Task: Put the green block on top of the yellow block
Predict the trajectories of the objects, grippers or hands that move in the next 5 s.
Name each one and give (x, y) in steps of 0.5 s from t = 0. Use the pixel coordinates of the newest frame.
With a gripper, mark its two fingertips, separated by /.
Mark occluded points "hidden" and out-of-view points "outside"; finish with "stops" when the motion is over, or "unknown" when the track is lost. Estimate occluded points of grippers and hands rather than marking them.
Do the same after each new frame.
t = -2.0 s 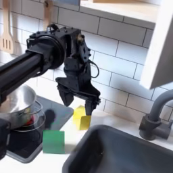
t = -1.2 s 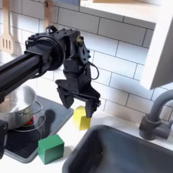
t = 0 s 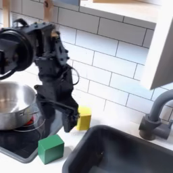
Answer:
gripper: (52, 115)/(71, 125) (36, 137)/(55, 151) (26, 134)/(40, 150) (27, 128)/(39, 143) (30, 133)/(42, 149) (40, 140)/(53, 157) (42, 139)/(56, 155) (45, 133)/(59, 148) (43, 135)/(58, 149) (45, 142)/(59, 157) (47, 149)/(57, 160)

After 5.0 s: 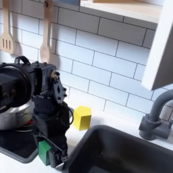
green block: (51, 151) (52, 150) (52, 139) (57, 129) (64, 121) (71, 115) (74, 111) (78, 107) (84, 108) (87, 103) (89, 100)
yellow block: (82, 118) (82, 118) (82, 118) (82, 118) (82, 118) (82, 118) (82, 118) (82, 118) (82, 118) (85, 116) (86, 115)
gripper: (47, 149)/(57, 160) (48, 150)/(56, 158) (50, 137)/(58, 144) (53, 127)/(62, 133) (64, 119)/(73, 124) (69, 114)/(78, 118) (72, 109)/(81, 113) (75, 105)/(85, 109) (82, 106)/(91, 110) (84, 102)/(94, 105) (85, 98)/(95, 101)

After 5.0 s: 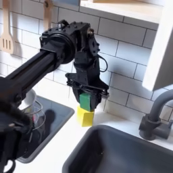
gripper: (85, 98)/(95, 101) (79, 99)/(98, 106) (78, 102)/(96, 109) (77, 101)/(95, 108) (61, 112)/(80, 122) (44, 131)/(63, 143) (34, 136)/(55, 150) (18, 136)/(40, 149) (10, 139)/(33, 153) (10, 139)/(33, 153) (17, 123)/(40, 136)

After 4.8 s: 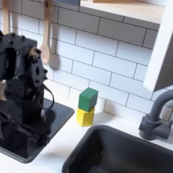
gripper: (13, 132)/(36, 146) (19, 114)/(42, 125) (16, 102)/(38, 110) (13, 92)/(36, 100) (5, 90)/(28, 97) outside/(18, 96) outside/(12, 99) outside/(13, 106) outside/(13, 109) outside/(15, 112) outside/(17, 114)

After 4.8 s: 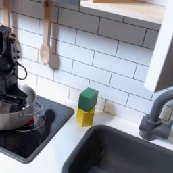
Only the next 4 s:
steel pot: (13, 106) (16, 109) (18, 112) stops
gripper: outside/(15, 113) (2, 110)/(22, 117) (5, 112)/(26, 119) (6, 104)/(27, 110) (6, 98)/(27, 105) (6, 97)/(27, 105) (9, 108)/(32, 117) (15, 130)/(37, 141) (13, 152)/(35, 165)

